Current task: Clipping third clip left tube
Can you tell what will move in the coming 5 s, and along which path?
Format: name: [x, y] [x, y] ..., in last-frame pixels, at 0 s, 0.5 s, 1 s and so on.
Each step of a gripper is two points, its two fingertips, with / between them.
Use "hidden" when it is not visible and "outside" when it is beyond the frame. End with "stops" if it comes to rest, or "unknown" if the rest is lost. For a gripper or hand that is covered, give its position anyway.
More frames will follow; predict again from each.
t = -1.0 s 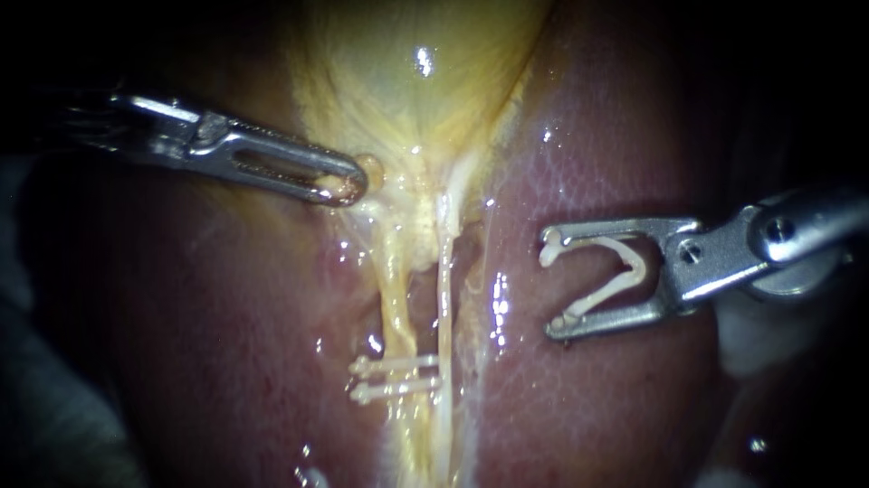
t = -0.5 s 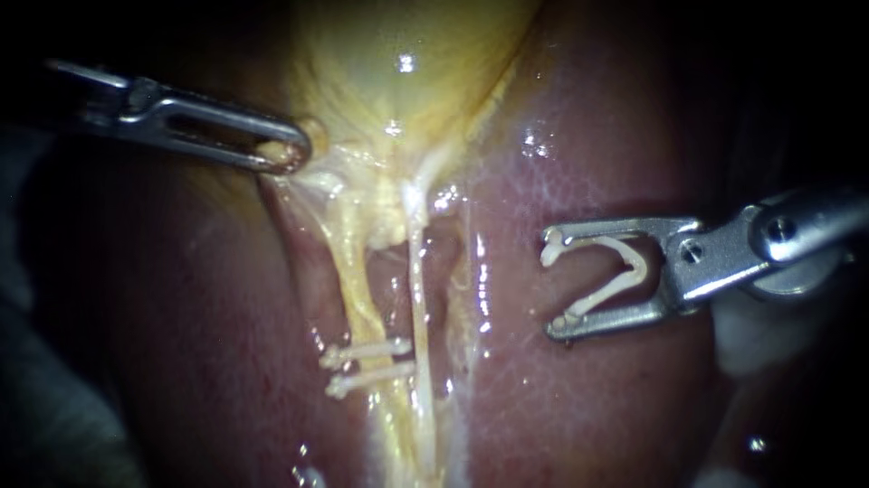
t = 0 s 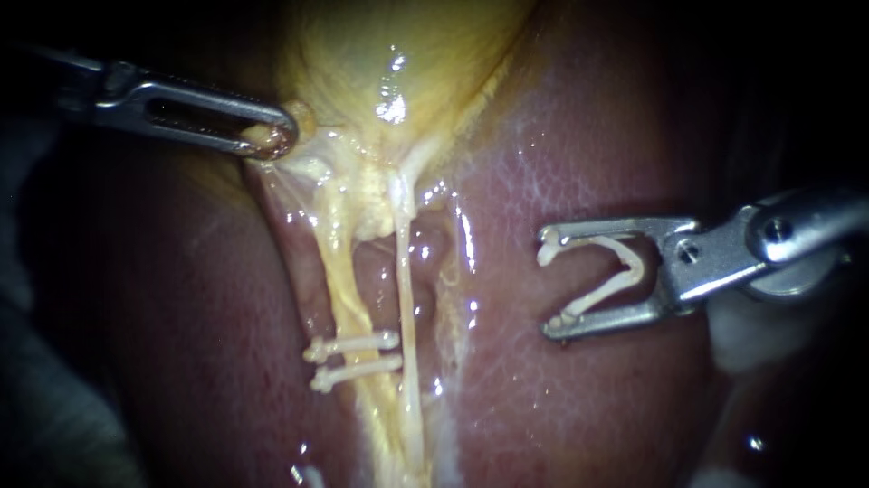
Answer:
white surgical clip: [592, 275] [523, 285] [493, 291] [463, 297] [438, 302] [435, 299] [432, 296] [426, 284] [406, 282] [373, 296] [348, 304]
right gripper: [540, 232]/[543, 332] [471, 244]/[470, 340] [444, 255]/[441, 343] [416, 265]/[413, 346] [393, 273]/[389, 348] [390, 270]/[387, 343] [387, 267]/[384, 339] [384, 256]/[382, 324] [364, 253]/[361, 319] [330, 271]/[326, 329] [303, 282]/[301, 344]

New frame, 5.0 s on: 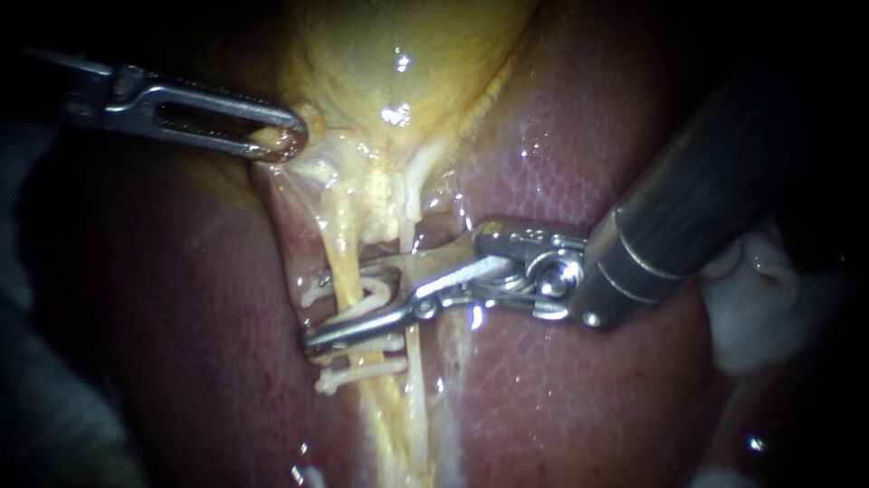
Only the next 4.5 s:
white surgical clip: [348, 304] [341, 310] [339, 304] [352, 303] [366, 302] [368, 306] [361, 316] [349, 300] [345, 297] [335, 297]
right gripper: [303, 282]/[301, 344] [293, 289]/[295, 350] [289, 282]/[291, 343] [304, 281]/[305, 341] [319, 280]/[319, 340] [322, 283]/[322, 343] [315, 294]/[312, 354] [299, 282]/[304, 331] [293, 281]/[299, 328] [281, 291]/[285, 314]

